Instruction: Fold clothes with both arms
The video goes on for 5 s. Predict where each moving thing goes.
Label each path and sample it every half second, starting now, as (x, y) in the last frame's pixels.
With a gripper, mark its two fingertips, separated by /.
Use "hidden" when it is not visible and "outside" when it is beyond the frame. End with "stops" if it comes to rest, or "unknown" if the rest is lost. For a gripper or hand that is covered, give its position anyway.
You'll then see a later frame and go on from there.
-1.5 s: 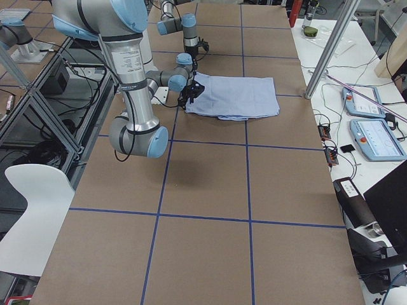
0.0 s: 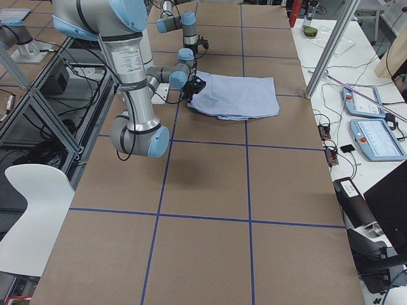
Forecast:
light blue shirt: (233, 96) (222, 93) (211, 90) (205, 89) (201, 88) (201, 88) (204, 89) (206, 90) (211, 91) (216, 92) (218, 93)
robot's left gripper: (194, 73)/(194, 74) (189, 64)/(189, 64) (176, 54)/(176, 54) (165, 42)/(165, 42) (176, 44)/(176, 44) (191, 52)/(191, 52) (205, 57)/(205, 57) (212, 64)/(212, 64) (218, 65)/(218, 65) (223, 66)/(223, 66) (227, 62)/(229, 64)
robot's right gripper: (190, 102)/(189, 103) (184, 92)/(184, 92) (171, 76)/(171, 77) (164, 63)/(164, 64) (179, 70)/(179, 70) (194, 74)/(194, 75) (206, 80)/(205, 80) (213, 83)/(213, 83) (220, 86)/(220, 87) (225, 85)/(224, 86) (231, 83)/(227, 87)

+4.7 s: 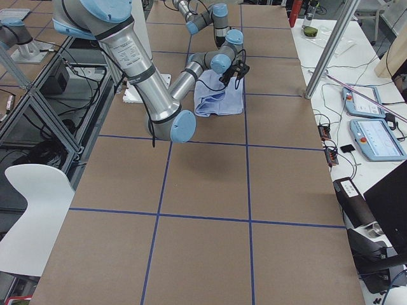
robot's left gripper: (224, 66)/(224, 66) (229, 59)/(232, 62) (232, 49)/(235, 54) (241, 27)/(240, 33) (249, 1)/(246, 8) outside outside outside outside outside outside
robot's right gripper: (226, 85)/(226, 85) (235, 81)/(228, 88) (231, 75)/(223, 85) (237, 79)/(233, 91) (246, 107)/(250, 120) (237, 147)/(244, 164) (229, 167)/(235, 188) (216, 183)/(218, 206) (214, 185)/(215, 208) (213, 187)/(214, 210) (212, 191)/(212, 214)

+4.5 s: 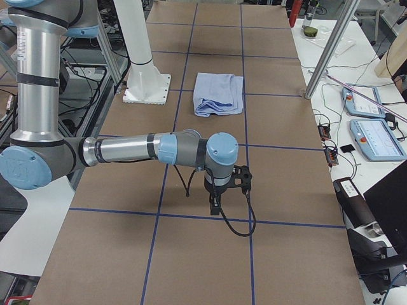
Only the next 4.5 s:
robot's right gripper: (213, 188)/(214, 211) (212, 191)/(212, 214) (211, 192)/(210, 215) (210, 196)/(208, 219) (209, 203)/(207, 226) (211, 203)/(209, 226) (212, 201)/(210, 224) (214, 201)/(213, 224) (217, 201)/(216, 224) (218, 200)/(217, 224)

